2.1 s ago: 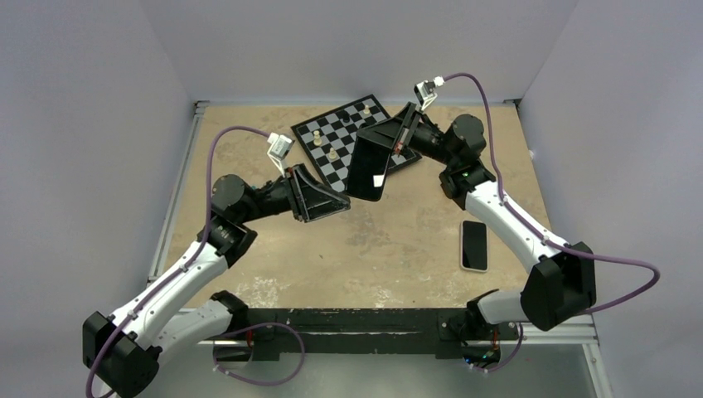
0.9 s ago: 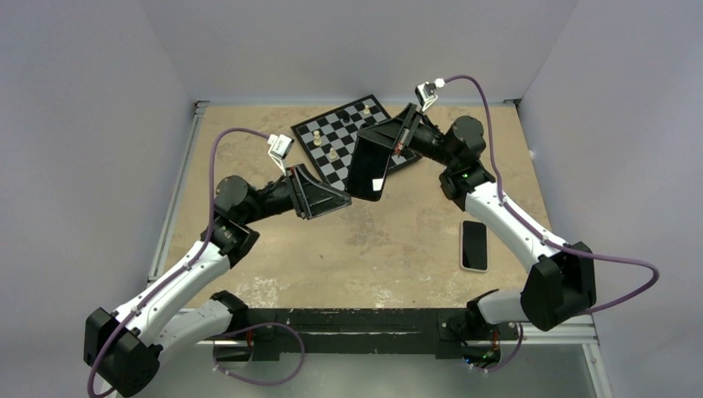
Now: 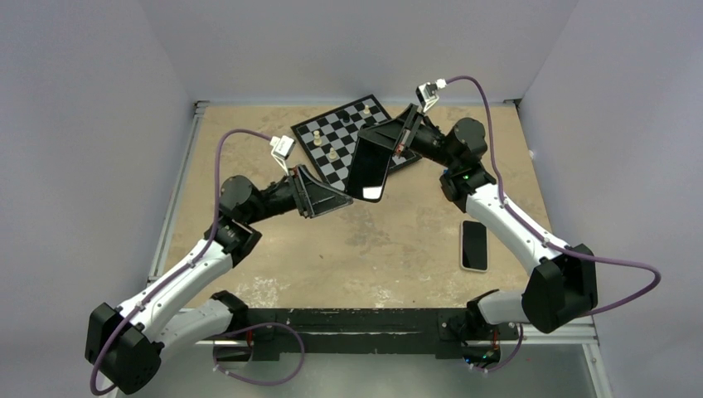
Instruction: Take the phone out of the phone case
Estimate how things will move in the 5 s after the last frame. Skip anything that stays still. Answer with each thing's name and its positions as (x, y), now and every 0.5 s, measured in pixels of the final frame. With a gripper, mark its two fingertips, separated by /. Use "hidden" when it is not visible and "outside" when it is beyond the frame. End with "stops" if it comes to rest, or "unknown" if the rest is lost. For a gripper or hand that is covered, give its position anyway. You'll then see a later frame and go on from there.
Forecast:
black phone: (369, 167) (370, 168) (370, 168) (371, 171) (364, 174) (351, 173) (316, 168) (316, 168) (318, 167) (315, 163) (316, 183)
black phone case: (369, 167) (370, 168) (370, 168) (371, 171) (364, 174) (351, 173) (316, 168) (316, 168) (318, 167) (315, 164) (362, 170)
robot's left gripper: (351, 196)/(352, 198) (352, 198)/(352, 200) (353, 195)/(353, 195) (356, 193)/(356, 191) (363, 188)/(363, 187) (357, 191)/(357, 191) (327, 185)/(327, 184) (327, 184)/(327, 183) (329, 183)/(329, 182) (329, 179)/(328, 178) (329, 202)/(329, 201)
robot's right gripper: (359, 133)/(359, 134) (359, 134)/(360, 135) (360, 132)/(361, 133) (363, 133)/(363, 134) (343, 141)/(343, 141) (352, 160)/(355, 157) (354, 186)/(355, 186) (341, 197)/(341, 196) (340, 200)/(340, 200) (331, 187)/(331, 187) (411, 126)/(412, 127)

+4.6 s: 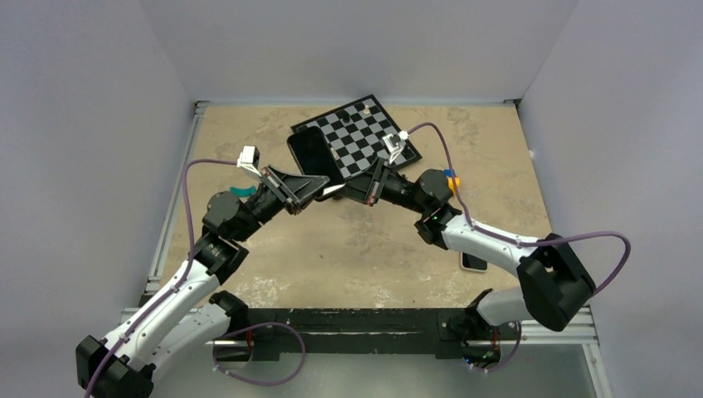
black phone: (315, 163) (316, 189) (303, 186) (275, 145) (275, 145) (271, 146) stops
black phone case: (315, 164) (375, 171) (412, 181) (412, 192) (415, 192) (415, 194) (412, 197) (404, 212) (399, 226) (388, 217) (361, 227)
robot's left gripper: (328, 179)/(328, 178) (328, 204)/(328, 203) (319, 211)/(320, 210) (276, 158)/(278, 158) (275, 156)/(277, 155) (268, 158)/(273, 157) (244, 159)/(270, 155) (263, 113)/(294, 113) (276, 140)/(306, 140) (282, 135)/(310, 135) (287, 134)/(313, 134)
robot's right gripper: (331, 185)/(331, 186) (412, 133)/(413, 134) (426, 202)/(428, 202) (424, 208)/(425, 208) (427, 209)/(428, 209) (427, 210)/(429, 210) (428, 209)/(430, 209) (414, 223)/(415, 224) (407, 237)/(407, 238) (398, 209)/(399, 209) (368, 234)/(369, 234)

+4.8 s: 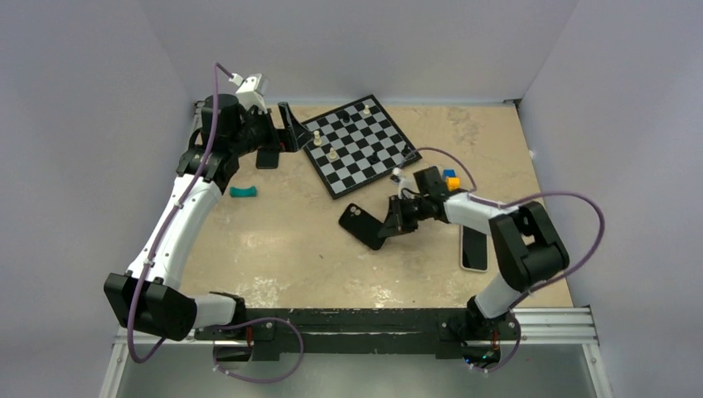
phone in white case: (473, 245) (473, 245) (473, 245) (473, 245) (472, 246) (455, 251) (449, 255) (446, 256) (440, 256) (439, 253) (435, 249)
robot's left gripper: (286, 134)/(313, 134) (289, 136)/(315, 136) (290, 136)/(315, 135) (292, 135)/(317, 134) (296, 134)/(319, 133) stops
robot's right gripper: (379, 236)/(381, 236) (371, 240)/(376, 239) (385, 215)/(401, 211) (470, 209)/(492, 232) (485, 219)/(498, 246) (450, 222)/(465, 246) (452, 227)/(470, 251) (439, 243)/(457, 268) (426, 246)/(451, 265) (423, 253)/(451, 265) (426, 254)/(447, 261)

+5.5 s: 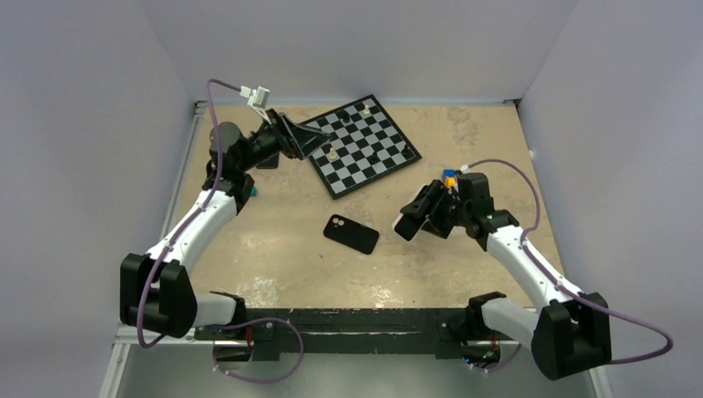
phone in white case: (414, 214) (405, 180) (378, 164) (372, 164) (370, 164) (368, 165) (378, 175) (381, 208) (385, 217) (385, 217) (385, 202)
robot's left gripper: (319, 130)/(331, 136) (363, 163)/(374, 186) (353, 163)/(364, 176) (360, 172)/(364, 178) (362, 173)/(366, 179) (359, 175)/(361, 178) (362, 184)/(364, 187) (370, 211)/(370, 215) (370, 218)/(369, 222) (370, 217)/(369, 221) (369, 170)/(368, 204)
robot's right gripper: (404, 212)/(419, 225) (393, 163)/(392, 185) (373, 155)/(371, 178) (364, 157)/(362, 180) (364, 154)/(361, 177) (360, 156)/(359, 181) (391, 201)/(416, 201) (389, 205)/(406, 184) (367, 214)/(371, 203) (365, 211)/(366, 208) (380, 187)/(382, 186)

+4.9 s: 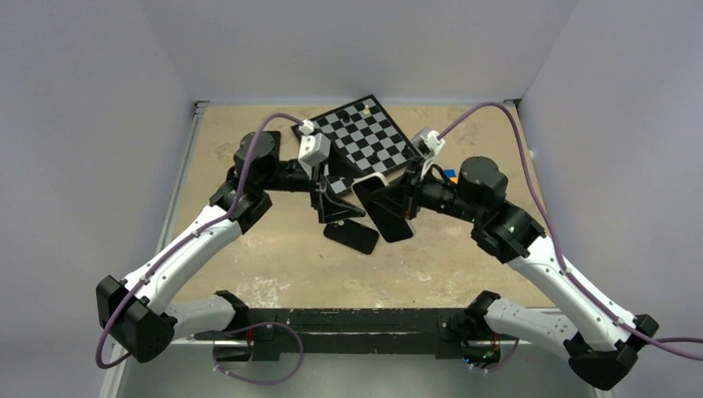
phone in white case: (382, 207) (396, 182) (390, 170) (392, 174) (390, 184) (386, 189) (379, 193) (366, 201) (360, 205) (362, 192) (359, 180)
robot's left gripper: (367, 176)/(365, 211) (386, 170)/(382, 186) (392, 185)/(391, 187) (393, 193)/(392, 195) (390, 202)/(389, 204) (388, 205)/(387, 207) (356, 182)/(361, 199) (331, 215)/(335, 221) (333, 228)/(333, 230) (342, 217)/(342, 228) (347, 209)/(347, 213)
robot's right gripper: (371, 193)/(373, 191) (394, 164)/(395, 163) (388, 147)/(389, 146) (394, 159)/(410, 150) (387, 173)/(394, 167) (385, 175)/(387, 174) (385, 177)/(386, 175) (368, 186)/(368, 184) (366, 193)/(365, 191) (373, 172)/(373, 171) (369, 162)/(369, 162)

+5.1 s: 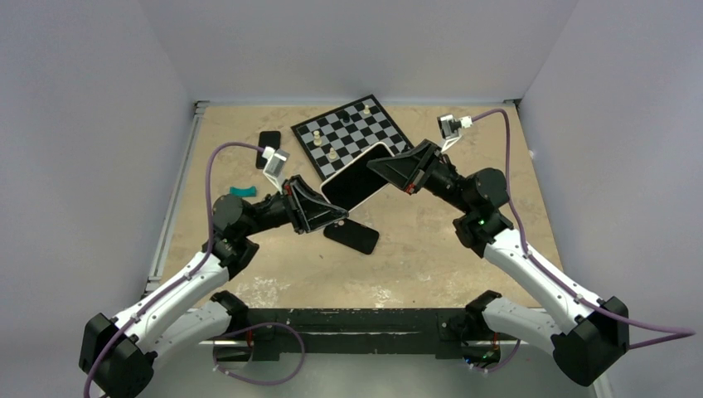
phone in white case: (358, 178) (352, 184) (352, 185) (355, 177) (366, 182) (368, 194) (370, 194) (372, 196) (375, 198) (377, 195) (365, 176)
robot's left gripper: (348, 209)/(348, 211) (343, 215)/(343, 217) (341, 217)/(341, 221) (337, 204)/(339, 214) (328, 222)/(332, 243) (337, 217)/(337, 228) (342, 218)/(342, 221) (347, 219)/(345, 223) (348, 215)/(346, 218) (352, 201)/(351, 206) (326, 209)/(329, 219)
robot's right gripper: (368, 162)/(368, 161) (363, 167)/(362, 167) (360, 168)/(358, 169) (364, 161)/(362, 162) (375, 163)/(374, 162) (373, 178)/(373, 176) (373, 178)/(373, 177) (376, 181)/(375, 179) (379, 178)/(376, 177) (379, 175)/(377, 173) (367, 154)/(367, 153)

